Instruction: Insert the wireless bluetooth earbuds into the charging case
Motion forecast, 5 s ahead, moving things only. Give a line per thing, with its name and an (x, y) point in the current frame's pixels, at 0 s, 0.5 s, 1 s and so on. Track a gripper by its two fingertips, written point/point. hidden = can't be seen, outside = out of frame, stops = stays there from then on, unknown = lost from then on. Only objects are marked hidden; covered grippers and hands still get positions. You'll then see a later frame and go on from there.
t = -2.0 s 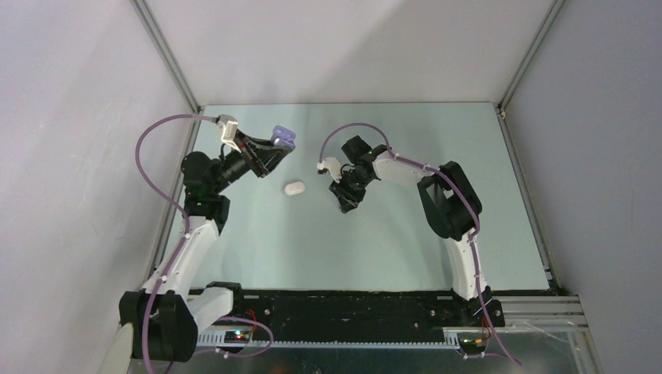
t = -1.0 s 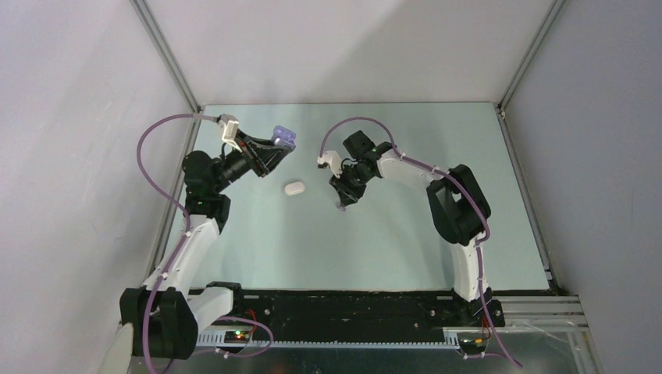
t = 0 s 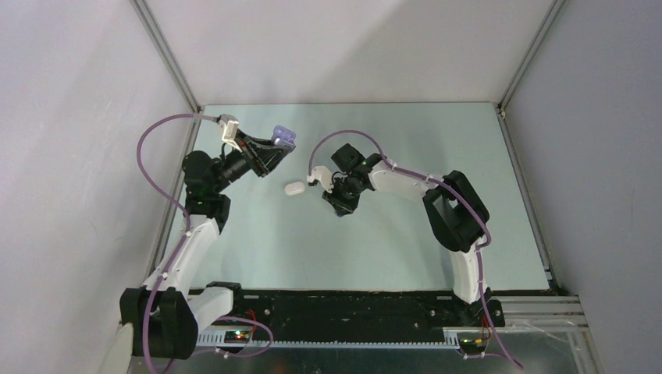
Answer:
small purple earbud: hidden (337, 213) (337, 213) (337, 213) (335, 215) (340, 176) hidden hidden hidden hidden hidden
robot's right gripper: (339, 214)/(340, 212) (340, 214)/(341, 210) (340, 215)/(341, 210) (340, 215)/(341, 210) (341, 215)/(341, 214) (343, 178)/(343, 177) (364, 211)/(364, 210) (377, 220)/(375, 211) (375, 217)/(376, 207) (364, 218)/(365, 216) (367, 217)/(369, 213)

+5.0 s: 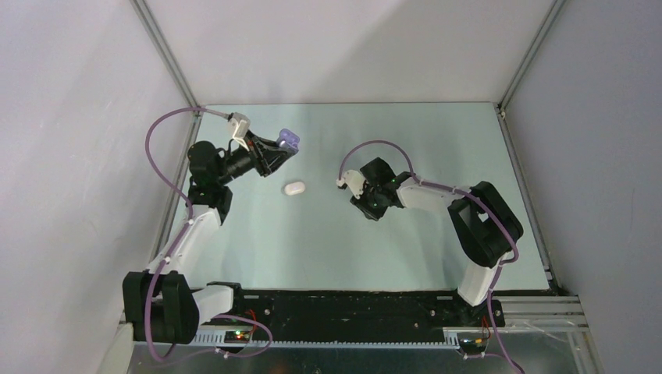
lavender charging case: (288, 142) (288, 142) (288, 146) (289, 149) (289, 149) (288, 148) (288, 148) (294, 145) (302, 144) stops
small purple earbud: hidden hidden (365, 210) hidden hidden hidden hidden hidden (333, 136) (314, 149) (307, 139)
robot's left gripper: (289, 146)/(293, 150) (289, 146)/(293, 150) (290, 150)/(294, 154) (290, 154)/(294, 157) (289, 154)/(293, 157) (289, 154)/(293, 157) (288, 153)/(293, 156) (292, 146)/(295, 151) (308, 151)/(310, 157) stops
robot's right gripper: (368, 216)/(370, 213) (367, 213)/(370, 208) (374, 213)/(373, 204) (368, 218)/(365, 212) (369, 218)/(366, 212) (367, 211)/(365, 206) (363, 199)/(362, 198) (356, 167)/(356, 167) (319, 138)/(319, 138) (315, 149)/(315, 149) (310, 138)/(310, 138)

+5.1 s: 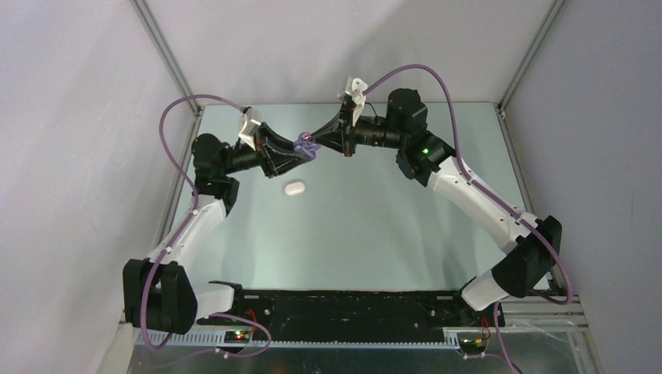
lavender charging case: (306, 146) (304, 144) (305, 142) (305, 143) (305, 142) (306, 141) (308, 138) (308, 132) (314, 149) (333, 188) (334, 198)
robot's left gripper: (308, 151)/(309, 157) (308, 149)/(309, 155) (308, 147)/(309, 153) (309, 147)/(310, 153) (309, 147)/(310, 153) (309, 147)/(310, 153) (310, 144)/(312, 150) (308, 133)/(311, 137) (313, 151)/(315, 153) (337, 192)/(340, 192) (311, 175)/(327, 178)
robot's right gripper: (309, 138)/(309, 138) (308, 137)/(308, 137) (309, 136)/(309, 136) (308, 137)/(308, 137) (306, 139)/(306, 139) (316, 152)/(318, 139) (315, 155)/(319, 128) (312, 169)/(317, 140) (354, 165)/(369, 145) (375, 170)/(393, 152) (383, 165)/(404, 149)

